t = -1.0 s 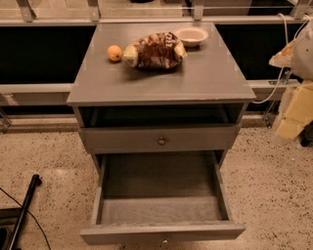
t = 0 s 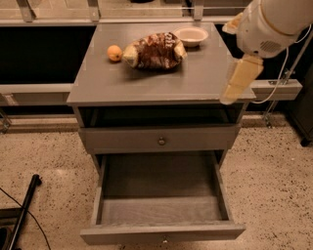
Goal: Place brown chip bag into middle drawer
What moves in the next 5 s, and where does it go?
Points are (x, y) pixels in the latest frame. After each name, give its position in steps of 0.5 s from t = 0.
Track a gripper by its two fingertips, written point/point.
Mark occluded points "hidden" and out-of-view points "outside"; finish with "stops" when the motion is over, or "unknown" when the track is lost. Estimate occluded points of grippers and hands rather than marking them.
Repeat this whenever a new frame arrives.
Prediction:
brown chip bag: (155, 51) (155, 51) (155, 51) (155, 51) (155, 51) (155, 51) (155, 51) (155, 52) (155, 52) (154, 56) (153, 60)
orange: (114, 53) (114, 53) (114, 53) (114, 53) (114, 53) (114, 53) (114, 53) (114, 53) (114, 53) (111, 54) (108, 54)
robot gripper: (225, 102)/(223, 29) (225, 100)/(223, 26) (223, 100)/(221, 26) (203, 93)/(197, 25) (183, 87)/(174, 25) (166, 82)/(156, 23) (157, 78)/(150, 21) (149, 76)/(145, 24) (140, 74)/(140, 36) (141, 71)/(139, 45) (142, 67)/(139, 54)

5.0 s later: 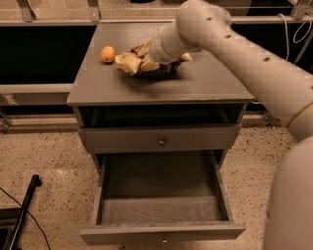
brown chip bag: (153, 60) (179, 56) (205, 58) (197, 99) (193, 113) (190, 136) (193, 167) (189, 182) (187, 195) (186, 195) (189, 199)
orange: (108, 54) (104, 53) (100, 55) (95, 56) stops
robot gripper: (142, 67)/(139, 54) (170, 51)/(167, 38) (197, 47)/(194, 32) (191, 90)/(187, 77) (189, 104)/(185, 91) (192, 130)/(189, 118) (200, 167)/(197, 155) (193, 183)/(191, 171) (189, 196)/(186, 185) (188, 197)/(185, 185) (186, 200)/(185, 184)

